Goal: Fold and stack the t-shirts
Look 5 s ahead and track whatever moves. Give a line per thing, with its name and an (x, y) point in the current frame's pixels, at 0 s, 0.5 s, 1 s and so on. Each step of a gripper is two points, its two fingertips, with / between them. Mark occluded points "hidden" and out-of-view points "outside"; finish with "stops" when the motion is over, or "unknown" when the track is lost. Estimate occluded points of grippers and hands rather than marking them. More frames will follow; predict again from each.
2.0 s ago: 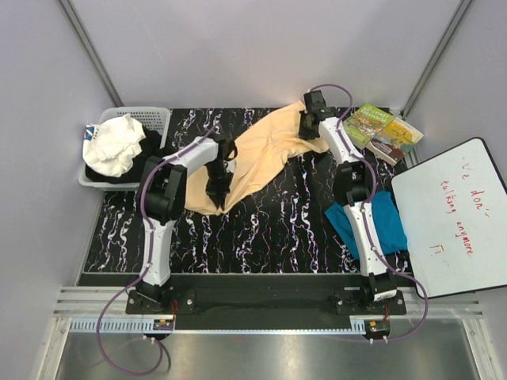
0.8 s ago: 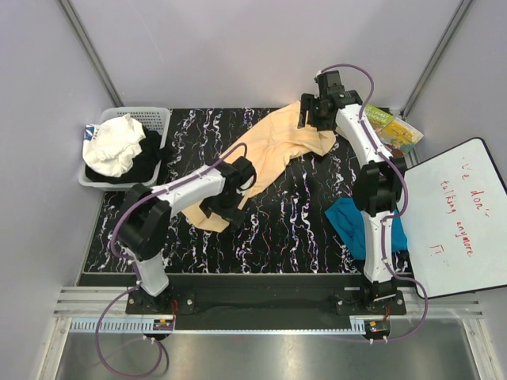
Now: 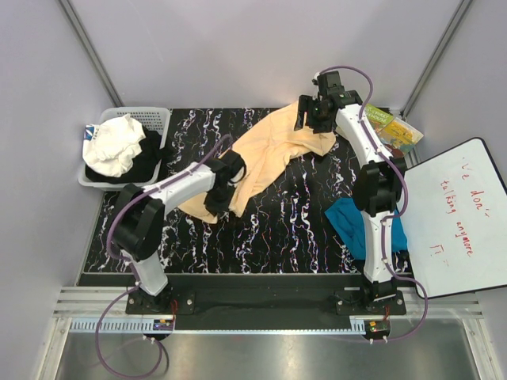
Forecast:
robot's left gripper: (217, 217)/(219, 217) (204, 218)/(205, 218) (199, 219)/(199, 219) (188, 221)/(199, 217) (193, 219)/(194, 219) (191, 219)/(191, 219) (174, 217)/(197, 207) (184, 210)/(208, 206) (191, 206)/(192, 206) (185, 195)/(191, 195) (170, 199)/(196, 198)
robot's right gripper: (295, 130)/(313, 132) (281, 154)/(293, 157) (260, 172)/(267, 174) (250, 178)/(256, 181) (238, 170)/(244, 173) (233, 166)/(239, 170) (240, 170)/(245, 173) (226, 196)/(231, 199) (219, 191)/(225, 196) stops

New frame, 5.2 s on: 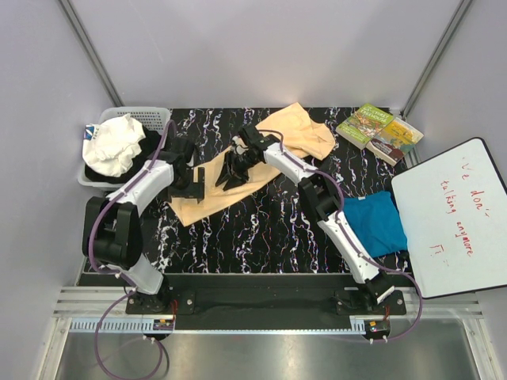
peach t-shirt: (250, 164) (251, 164) (252, 162) (252, 162) (250, 165) (250, 167) (255, 181) (258, 184) (262, 187) stops
robot's left gripper: (172, 201)/(198, 201) (183, 209)/(205, 211) (194, 200)/(194, 200) (195, 205)/(195, 205) (202, 211)/(202, 211) (213, 222)/(213, 222) (256, 240)/(256, 240) (254, 229)/(274, 243) (234, 211)/(258, 218) (215, 215)/(239, 209) (213, 225)/(237, 216)
robot's right gripper: (217, 186)/(224, 190) (216, 179)/(223, 183) (215, 179)/(222, 183) (217, 181)/(225, 185) (273, 148)/(282, 150) (299, 154)/(299, 154) (292, 143)/(294, 144) (292, 147)/(299, 149) (292, 161)/(299, 163) (278, 239)/(287, 241) (281, 249)/(290, 251)

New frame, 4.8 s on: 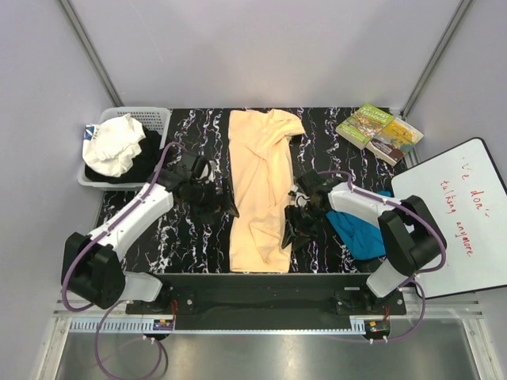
robot's left gripper: (214, 222)/(238, 215) (212, 227)/(236, 218) (212, 227)/(236, 218) (212, 227)/(236, 219) (212, 228)/(236, 220) (211, 232)/(235, 224) (211, 232)/(235, 224) (210, 235)/(234, 228) (210, 233)/(234, 226) (220, 203)/(245, 197) (239, 152)/(261, 145)
robot's right gripper: (283, 247)/(292, 249) (277, 246)/(286, 249) (271, 239)/(277, 241) (271, 239)/(275, 240) (272, 239)/(278, 240) (272, 239)/(278, 241) (274, 240)/(280, 241) (272, 238)/(272, 238) (262, 245)/(262, 245) (255, 232)/(277, 232) (295, 161)/(317, 168)

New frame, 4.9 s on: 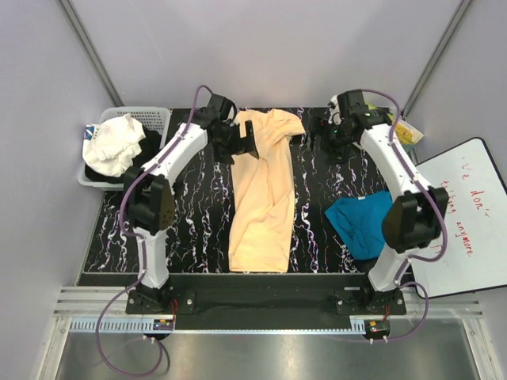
robot's left gripper: (234, 163)/(258, 156) (238, 148)/(256, 136) (243, 141)/(254, 127) (257, 146)/(258, 144) (256, 135)/(256, 135) (232, 142)/(234, 140) (226, 136)/(241, 126) (237, 140)/(249, 130) (245, 129)/(245, 129) (229, 120)/(229, 120) (219, 124)/(228, 111)
robot's right gripper: (300, 156)/(323, 164) (294, 167)/(316, 174) (297, 174)/(319, 181) (297, 175)/(320, 182) (298, 188)/(320, 195) (296, 190)/(318, 198) (291, 174)/(312, 183) (285, 170)/(304, 179) (284, 167)/(303, 176) (278, 146)/(295, 156) (276, 144)/(292, 154)

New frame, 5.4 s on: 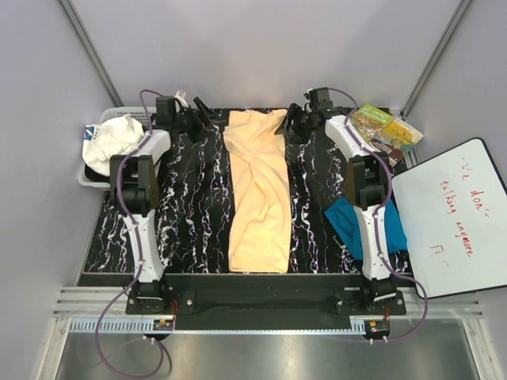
folded blue t-shirt: (368, 225) (368, 225) (368, 225) (368, 225) (368, 225) (368, 225) (368, 225) (368, 225) (367, 225) (362, 226) (351, 226)
robot's left gripper: (212, 133)/(224, 120) (245, 185)/(260, 175) (237, 228)/(254, 221) (234, 252)/(253, 246) (248, 254)/(248, 254) (265, 249)/(265, 249) (247, 273)/(268, 265) (226, 228)/(248, 222) (218, 257)/(236, 245) (225, 274)/(241, 263) (234, 277)/(248, 267)
robot's right gripper: (276, 134)/(288, 141) (278, 128)/(278, 129) (266, 153)/(266, 154) (263, 157)/(264, 157) (264, 158)/(265, 158) (264, 158)/(265, 159) (264, 157)/(266, 158) (284, 136)/(303, 143) (298, 220)/(311, 230) (296, 249)/(306, 261) (280, 254)/(290, 263)

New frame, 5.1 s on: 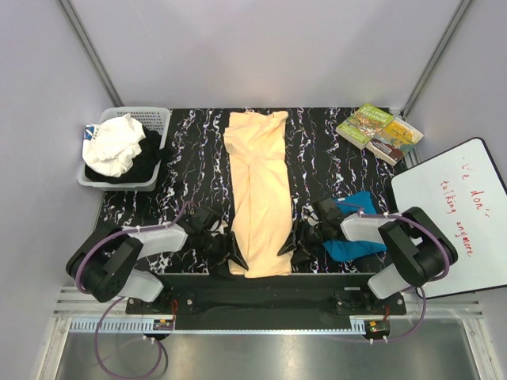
peach t-shirt: (260, 193) (260, 193) (260, 193) (260, 193) (260, 193) (260, 193) (260, 193) (259, 193) (257, 185) (257, 172) (257, 165)
folded blue t-shirt: (349, 226) (349, 226) (349, 227) (358, 226) (369, 223) stops
robot's left gripper: (234, 277)/(248, 267) (234, 277)/(248, 268) (233, 277)/(248, 269) (233, 276)/(247, 268) (232, 276)/(247, 268) (232, 275)/(247, 267) (236, 262)/(237, 261) (237, 260)/(237, 260) (235, 253)/(235, 253) (244, 203)/(245, 203) (243, 178)/(244, 177)
robot's right gripper: (279, 254)/(288, 262) (288, 258)/(301, 264) (312, 241)/(312, 241) (317, 234)/(317, 234) (338, 223)/(338, 223) (320, 212)/(334, 216) (295, 261)/(312, 265) (275, 266)/(290, 269) (275, 257)/(275, 257) (280, 206)/(280, 206) (279, 173)/(279, 173)

